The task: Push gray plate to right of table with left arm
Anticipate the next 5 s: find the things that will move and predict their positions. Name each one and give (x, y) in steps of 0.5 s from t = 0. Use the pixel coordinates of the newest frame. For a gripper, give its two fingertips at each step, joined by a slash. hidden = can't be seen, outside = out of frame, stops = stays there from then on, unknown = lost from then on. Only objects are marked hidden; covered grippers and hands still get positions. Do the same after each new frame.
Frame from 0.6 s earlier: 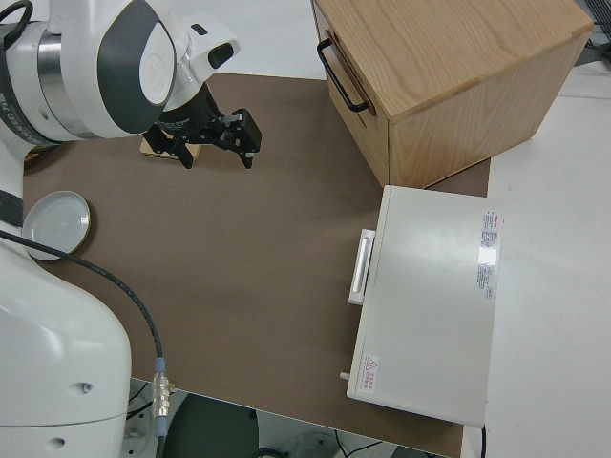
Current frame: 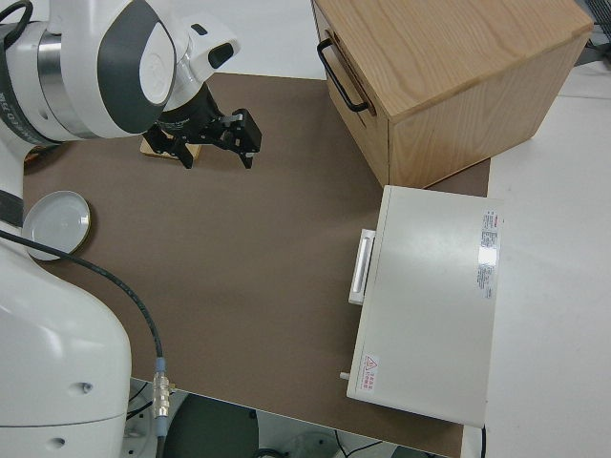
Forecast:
gray plate: (56, 225) (56, 225) (56, 225) (56, 225) (56, 225) (56, 225) (55, 227) (61, 229) (102, 235) (160, 242) (218, 250)
left gripper: outside outside outside outside outside (38, 230)/(23, 239) (34, 232)/(29, 235) (38, 230)/(34, 233) (77, 236)/(73, 239) (132, 245)/(128, 248) (186, 254)/(183, 257)

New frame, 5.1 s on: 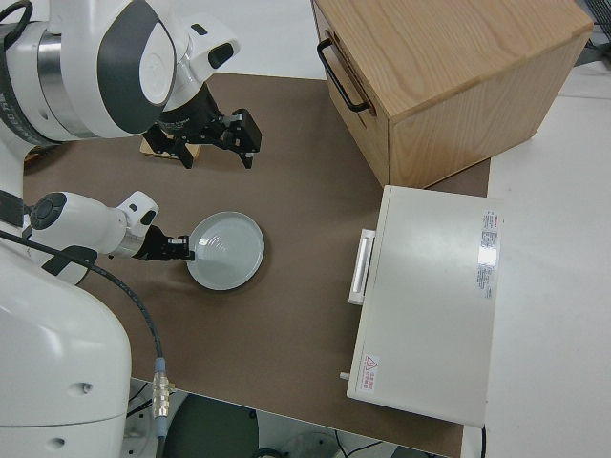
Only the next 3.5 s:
gray plate: (225, 251) (234, 253) (243, 256) stops
left gripper: (194, 256)/(190, 259) (197, 252)/(178, 257) (200, 248)/(166, 255) (153, 235)/(119, 236) (83, 210)/(48, 210) outside outside outside

